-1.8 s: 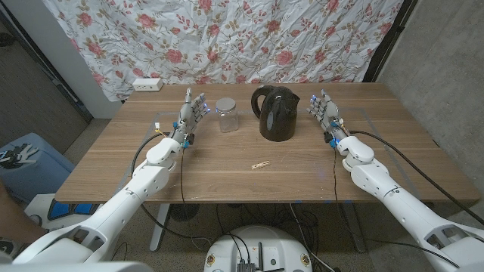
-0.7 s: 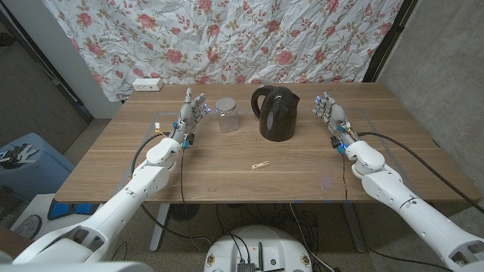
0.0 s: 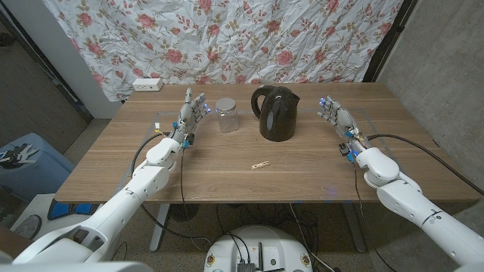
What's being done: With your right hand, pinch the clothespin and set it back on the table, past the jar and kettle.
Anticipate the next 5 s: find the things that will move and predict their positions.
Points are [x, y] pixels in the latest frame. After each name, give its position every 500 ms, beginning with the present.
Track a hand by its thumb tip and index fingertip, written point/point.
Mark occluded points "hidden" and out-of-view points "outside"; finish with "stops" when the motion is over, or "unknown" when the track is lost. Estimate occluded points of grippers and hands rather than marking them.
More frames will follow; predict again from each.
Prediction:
right hand: [328, 97]/[321, 100] [325, 102]/[321, 100] [314, 109]/[313, 104] [302, 116]/[304, 107] [288, 128]/[292, 113] [277, 140]/[280, 117] [275, 147]/[270, 122] [273, 152]/[266, 127] [272, 156]/[265, 132] [273, 159]/[265, 137] [273, 162]/[265, 142]

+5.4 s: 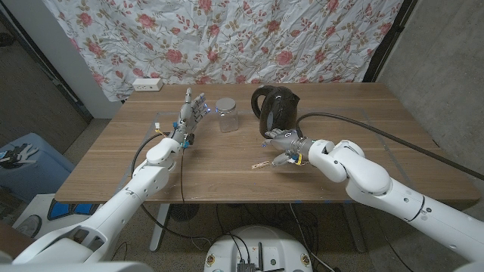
right hand: [271, 165]/[263, 146] [271, 168]/[263, 150] [270, 169]/[263, 154] [270, 170]/[264, 156] [270, 170]/[264, 157] stops

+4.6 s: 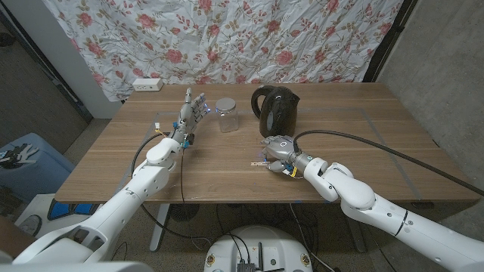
wooden clothespin: [260, 164] [260, 164] [261, 162] [262, 160] [262, 156] [264, 151] [267, 146] [267, 142] [266, 139] stops
right hand: [267, 167]/[265, 162] [267, 165]/[265, 160] [268, 163]/[265, 157] [269, 161]/[267, 155] [271, 158]/[268, 152] [274, 153]/[270, 147] [276, 148]/[273, 143] [276, 144]/[273, 139] [275, 142]/[273, 137] stops

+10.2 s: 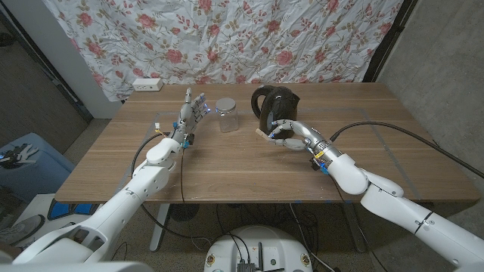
wooden clothespin: [264, 135] [265, 137] [263, 139] [261, 142] [258, 145] [255, 150] [254, 153] [253, 157] [254, 160] stops
right hand: [274, 141]/[271, 136] [275, 142]/[271, 136] [272, 144]/[269, 138] [270, 146]/[268, 139] [268, 149]/[266, 142] [266, 153]/[262, 146] [263, 156]/[261, 150] [261, 159]/[259, 153] [260, 162]/[260, 156] stops

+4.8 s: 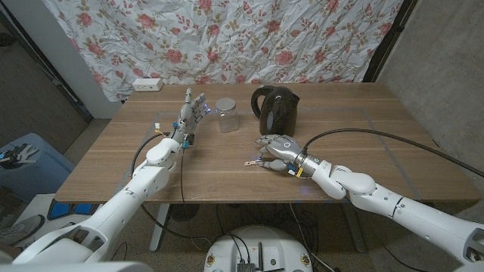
right hand: [260, 165]/[259, 159] [260, 165]/[258, 158] [260, 167]/[256, 153] [259, 167]/[254, 148] [260, 162]/[256, 143] [263, 155]/[259, 135] [271, 147]/[268, 128] [281, 136]/[280, 120] [291, 126]/[291, 113] [300, 119]/[300, 107] [306, 116]/[306, 104]

